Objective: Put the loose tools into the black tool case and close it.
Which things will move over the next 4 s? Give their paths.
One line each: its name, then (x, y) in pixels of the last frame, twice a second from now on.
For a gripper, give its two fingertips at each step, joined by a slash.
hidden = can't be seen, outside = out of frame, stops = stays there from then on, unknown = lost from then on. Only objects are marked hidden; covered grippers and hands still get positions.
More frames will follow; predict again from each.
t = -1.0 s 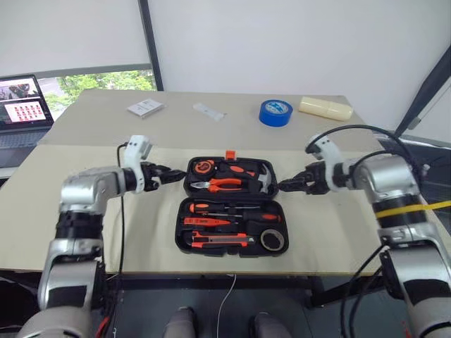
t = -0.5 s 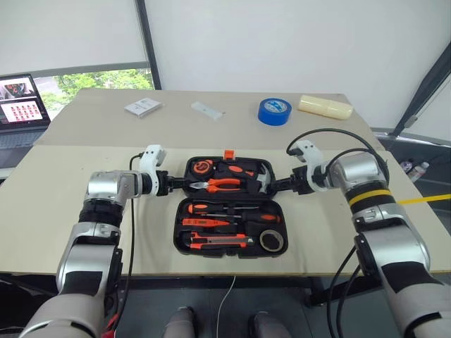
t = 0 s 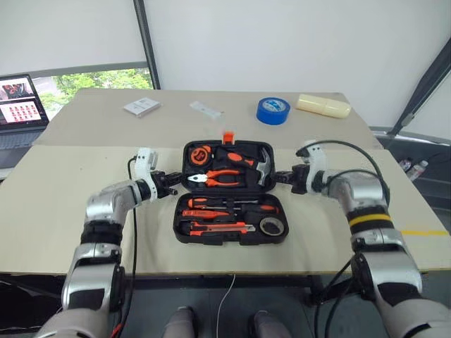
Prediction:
black tool case with orange latch: (230, 194) (232, 202) (234, 218) (231, 220) (229, 210) (229, 208) (232, 212) (227, 210) (230, 211)
left gripper: (187, 174)/(186, 177) (184, 169)/(185, 174) (180, 169)/(185, 177) (188, 186)/(189, 191) (186, 205)/(185, 209) (228, 202)/(228, 205) (243, 205)/(242, 207) (240, 203)/(240, 205) (244, 206)/(243, 208)
right gripper: (270, 175)/(271, 178) (284, 195)/(285, 198) (300, 230)/(300, 233) (281, 244)/(281, 246) (277, 209)/(277, 211) (282, 224)/(282, 226) (260, 231)/(259, 233) (259, 224)/(258, 227) (253, 212)/(252, 214)

